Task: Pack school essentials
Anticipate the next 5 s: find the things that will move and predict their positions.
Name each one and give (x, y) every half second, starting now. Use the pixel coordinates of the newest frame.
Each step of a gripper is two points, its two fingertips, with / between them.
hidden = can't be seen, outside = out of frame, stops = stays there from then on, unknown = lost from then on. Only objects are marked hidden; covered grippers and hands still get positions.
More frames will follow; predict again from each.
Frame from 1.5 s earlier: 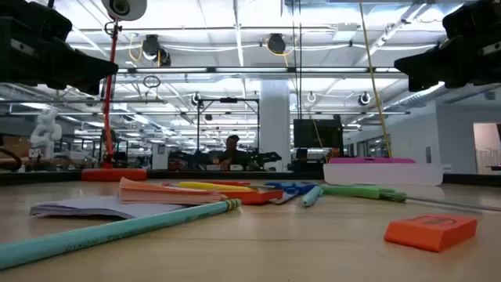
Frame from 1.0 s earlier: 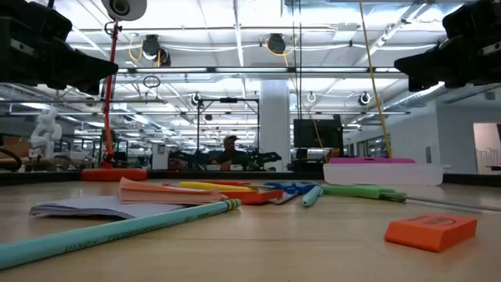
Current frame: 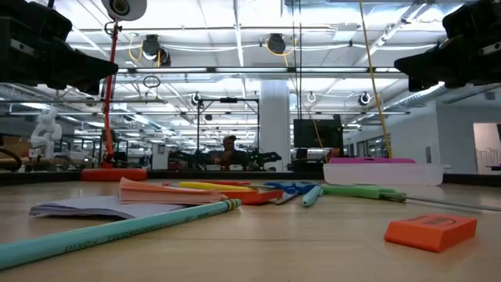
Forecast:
robot's left gripper: (116, 69)/(114, 68) (116, 69)/(114, 68) (116, 69)/(114, 68) (122, 67)/(121, 66) (122, 66)/(121, 65) (122, 66)/(121, 65) (122, 67)/(121, 66) (122, 71)/(121, 70) (124, 72)/(122, 71) (122, 43)/(120, 41) outside
robot's right gripper: (398, 77)/(398, 77) (398, 77)/(398, 77) (398, 77)/(398, 77) (398, 77)/(398, 77) (398, 76)/(398, 76) (397, 47)/(397, 47) outside outside outside outside (356, 11)/(356, 11)

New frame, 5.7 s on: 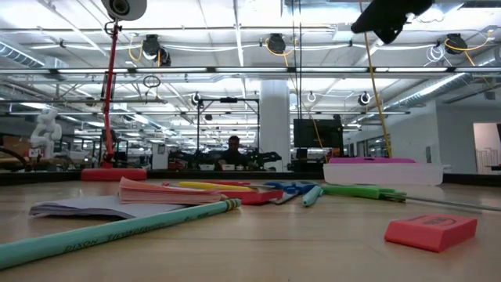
light blue pen: (312, 196) (312, 196) (312, 196) (314, 196) (315, 196) (320, 196) (327, 195) (327, 165) (333, 123) (341, 80) (345, 48)
robot's left gripper: outside (177, 27)/(176, 26) (179, 29)/(177, 27) (178, 29)/(177, 27) (179, 28)/(178, 26) (179, 28)/(178, 26) (181, 25)/(180, 23) (189, 14)/(188, 12) (202, 24)/(198, 15) stops
robot's right gripper: (352, 32)/(352, 32) (327, 68)/(327, 68) (322, 119)/(321, 119) (323, 178)/(310, 175) (325, 196)/(306, 190) (329, 203)/(317, 200) (331, 201)/(325, 200) (325, 169)/(320, 168) (328, 115)/(325, 115) (333, 74)/(331, 75) (332, 40)/(332, 41)

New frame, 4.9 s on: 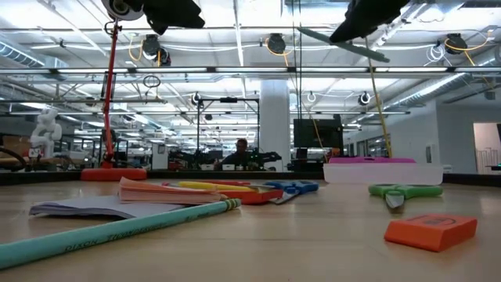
light blue pen: (344, 45) (349, 59) (355, 79) (361, 115) hidden hidden hidden hidden hidden hidden hidden
robot's left gripper: (204, 24)/(200, 14) (204, 25)/(200, 14) (204, 24)/(200, 14) (204, 24)/(200, 14) (204, 24)/(200, 14) (204, 24)/(201, 13) (204, 24)/(201, 13) (204, 24)/(201, 13) (209, 21)/(207, 11) (205, 23)/(204, 12) outside
robot's right gripper: (332, 41)/(332, 42) (335, 50)/(335, 51) (353, 76)/(354, 76) (360, 113)/(360, 113) (365, 137)/(365, 137) (372, 153)/(372, 152) (379, 169)/(379, 168) (370, 158)/(371, 155) (345, 86)/(345, 89) (364, 78)/(355, 84) (344, 88)/(334, 92)

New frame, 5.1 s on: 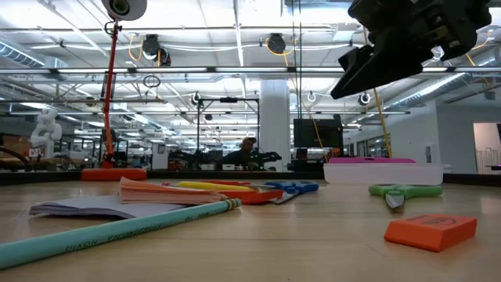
black pencil with pink eraser: (218, 186) (218, 186) (218, 186) (218, 186) (218, 186) (218, 186) (218, 186) (213, 185) (201, 183) (196, 125) (206, 188)
orange sticky note pad: (170, 192) (170, 192) (170, 192) (170, 192) (170, 192) (170, 192) (170, 192) (167, 192) (160, 193) stops
robot's left gripper: outside outside (184, 60)/(173, 55) (186, 153)/(172, 159) (189, 172)/(176, 176) (188, 172)/(173, 177) (183, 190)/(167, 197) (173, 196)/(169, 197) (170, 180)/(167, 181) (171, 131)/(169, 131) (206, 90)/(206, 90)
robot's right gripper: (345, 92)/(335, 95) (351, 93)/(340, 97) (353, 95)/(341, 99) (351, 93)/(340, 97) (352, 95)/(340, 97) (351, 93)/(339, 96) (350, 92)/(337, 95) (349, 90)/(336, 93) (348, 90)/(336, 93) (313, 64)/(311, 70) (280, 44)/(282, 64)

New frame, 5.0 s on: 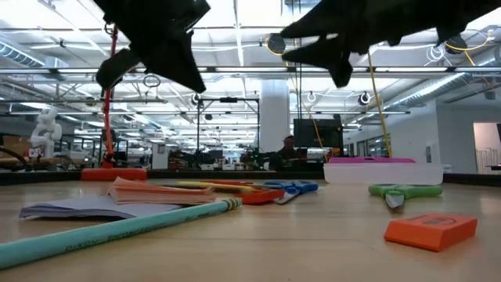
black pencil with pink eraser: (206, 188) (207, 190) (207, 190) (207, 190) (207, 190) (210, 190) (211, 178) (217, 128) (229, 98) (232, 98) (248, 87)
red eraser: (260, 197) (262, 197) (262, 197) (262, 197) (262, 197) (259, 185) (249, 196) stops
robot's left gripper: (206, 90)/(206, 90) (171, 141)/(161, 146) (169, 169)/(157, 174) (165, 178)/(152, 183) (166, 191)/(153, 197) (161, 203)/(160, 203) (164, 177)/(162, 178) (195, 119)/(192, 120) (208, 96)/(205, 98) (209, 95)/(207, 97) (235, 61)/(230, 67)
robot's right gripper: (280, 44)/(282, 64) (276, 78)/(279, 97) (277, 80)/(280, 98) (277, 80)/(280, 97) (277, 80)/(279, 97) (277, 79)/(279, 96) (275, 81)/(278, 97) (274, 89)/(279, 106) (227, 95)/(235, 104) (226, 104)/(226, 104) (244, 86)/(245, 87)

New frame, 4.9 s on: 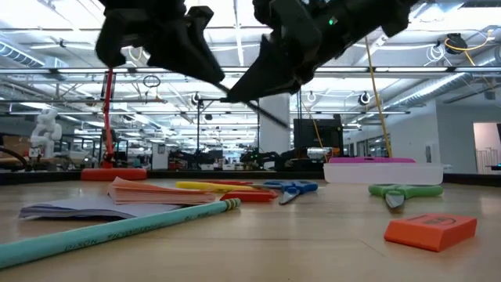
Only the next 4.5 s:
black pencil with pink eraser: (235, 96) (301, 54) hidden hidden hidden hidden hidden (294, 4) (268, 61) (262, 94)
robot's left gripper: (227, 76)/(222, 79) outside outside outside (348, 3)/outside (360, 3)/outside (363, 2)/(364, 1) (307, 32)/(308, 32) (227, 113)/(227, 114) (225, 135)/(225, 136)
robot's right gripper: (235, 95)/(235, 96) (302, 55)/(302, 55) outside outside outside outside outside outside/(333, 5) (323, 30)/(328, 45) (290, 53)/(297, 60)

